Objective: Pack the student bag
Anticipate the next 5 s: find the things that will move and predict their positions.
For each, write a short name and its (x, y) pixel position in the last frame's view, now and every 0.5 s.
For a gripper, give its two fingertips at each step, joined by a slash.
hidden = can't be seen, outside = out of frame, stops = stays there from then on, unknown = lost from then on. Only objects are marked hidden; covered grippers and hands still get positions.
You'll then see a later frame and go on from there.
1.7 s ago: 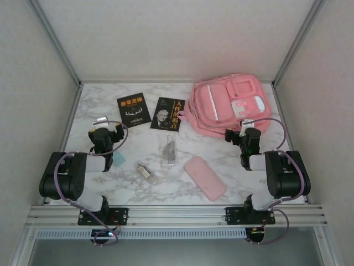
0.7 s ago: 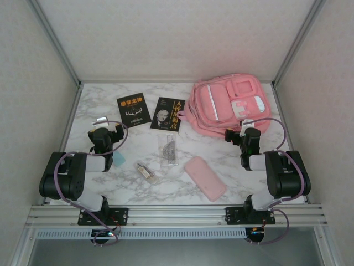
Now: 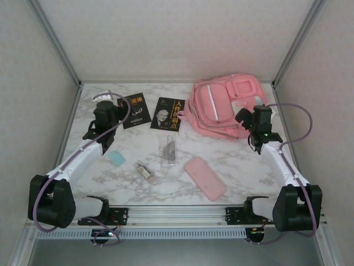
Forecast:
pink backpack: (228, 105) (226, 105) (225, 104) (223, 104) (220, 103) (217, 102) (215, 101) (215, 101) (215, 101) (217, 103) (219, 105)
left gripper: (100, 103)/(127, 100) (130, 115)/(149, 116) (161, 127)/(172, 132) (191, 140)/(194, 147) (202, 135)/(204, 141) (212, 129)/(214, 135) (219, 125)/(220, 129) (210, 124)/(211, 126) (201, 125)/(202, 127) (203, 126)/(204, 129) (210, 129)/(210, 131)
right gripper: (238, 112)/(257, 115) (239, 116)/(253, 119) (241, 120)/(248, 123) (242, 123)/(244, 127) (237, 121)/(239, 125) (232, 119)/(234, 123) (228, 118)/(230, 121) (228, 118)/(230, 121) (230, 117)/(231, 120) (227, 119)/(230, 128) (221, 121)/(227, 141)

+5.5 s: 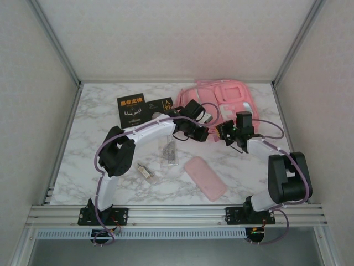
pink backpack: (218, 106) (220, 107) (221, 107) (222, 108) (225, 110) (225, 112) (224, 114) (222, 115) stops
left gripper: (207, 131)/(207, 134) (210, 129)/(210, 132) (213, 127)/(213, 129) (215, 125)/(215, 127) (219, 131)/(219, 133) (208, 132)/(208, 135) (197, 128)/(197, 131) (204, 131)/(204, 133) (212, 133)/(212, 135) (214, 133)/(214, 136) (201, 131)/(201, 133)
right gripper: (216, 129)/(217, 134) (222, 124)/(227, 132) (228, 119)/(237, 131) (234, 114)/(247, 130) (226, 131)/(232, 143) (225, 139)/(227, 142) (229, 139)/(233, 144) (233, 131)/(242, 141) (237, 123)/(250, 139) (230, 134)/(237, 153) (231, 139)/(234, 145)

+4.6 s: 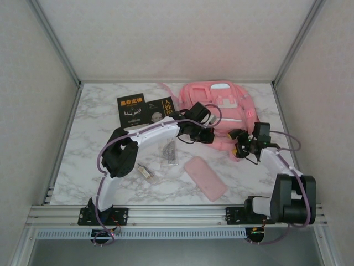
left gripper: (213, 134)/(213, 136) (198, 130)/(198, 132) (190, 115)/(190, 117) (181, 111)/(180, 119) (164, 114)/(163, 124) (162, 115)/(160, 123) (160, 116)/(159, 123) stops
right gripper: (228, 134)/(234, 153) (232, 140)/(233, 144) (231, 139)/(232, 142) (224, 122)/(234, 140) (190, 110)/(201, 120) (176, 106)/(181, 116) (173, 106)/(177, 115) (172, 107)/(176, 116) (172, 108)/(175, 117) stops

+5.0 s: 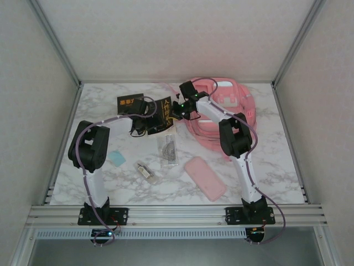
black book with portrait cover: (160, 116) (167, 114) (170, 115) (170, 114) (161, 110) (156, 109) (175, 107) (199, 104) (222, 103) (237, 113) (251, 121)
left gripper: (160, 119)/(159, 124) (157, 111)/(158, 115) (164, 110)/(165, 113) (162, 113)/(164, 117) (155, 111)/(158, 114) (152, 112)/(155, 115) (160, 111)/(163, 116) (171, 109)/(174, 117) (183, 111)/(185, 119) (199, 124)/(198, 131) (214, 135)/(209, 141)
right gripper: (171, 109)/(172, 117) (176, 106)/(175, 112) (182, 108)/(181, 114) (184, 110)/(183, 115) (175, 114)/(187, 126) (166, 114)/(175, 130) (184, 113)/(189, 126) (209, 112)/(210, 121) (231, 113)/(231, 118) (245, 120)/(244, 124) (257, 126)/(256, 130)

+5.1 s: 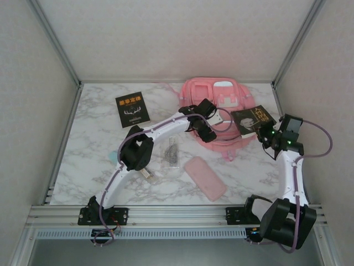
pink backpack: (218, 114) (218, 114) (216, 113) (214, 110) (213, 109) (212, 109) (210, 109) (207, 111) (198, 113) stops
black book with portrait cover: (253, 121) (256, 123) (258, 122) (248, 119) (233, 114) (214, 106) (208, 104) (207, 107) hidden hidden hidden
left gripper: (214, 135)/(209, 141) (212, 131)/(209, 134) (210, 121)/(209, 124) (209, 107)/(208, 111) (208, 99)/(208, 102) (207, 97)/(207, 100) (205, 96)/(205, 99) (201, 103)/(201, 106) (193, 111)/(194, 118) (161, 95)/(164, 105) (131, 105)/(131, 111)
right gripper: (258, 126)/(257, 131) (261, 129)/(260, 133) (262, 129)/(261, 133) (255, 127)/(254, 131) (240, 120)/(239, 124) (218, 110)/(218, 115) (213, 106)/(214, 116) (220, 107)/(227, 122) (219, 109)/(235, 124) (191, 110)/(207, 121) (178, 112)/(194, 122)

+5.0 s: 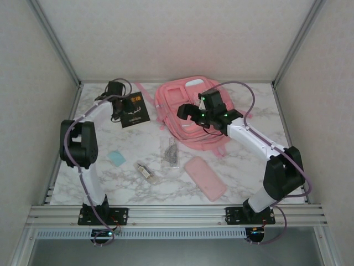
black book with antler cover: (133, 109) (133, 111) (134, 112) (136, 114) (137, 116) (140, 117) (144, 116) (147, 113) (149, 112) (151, 111) (152, 109)
left gripper: (131, 105)/(131, 111) (132, 108)/(132, 114) (133, 112)/(132, 117) (135, 114)/(134, 119) (136, 116)/(135, 120) (137, 116)/(136, 120) (138, 111)/(138, 115) (138, 112)/(139, 116) (140, 116)/(141, 119) stops
right gripper: (178, 112)/(194, 122) (165, 111)/(176, 120) (151, 109)/(159, 117) (146, 110)/(151, 118) (147, 113)/(151, 122) (148, 115)/(150, 124) (151, 111)/(150, 119) (158, 110)/(156, 116) (163, 111)/(161, 116) (165, 110)/(163, 115) (168, 110)/(166, 115)

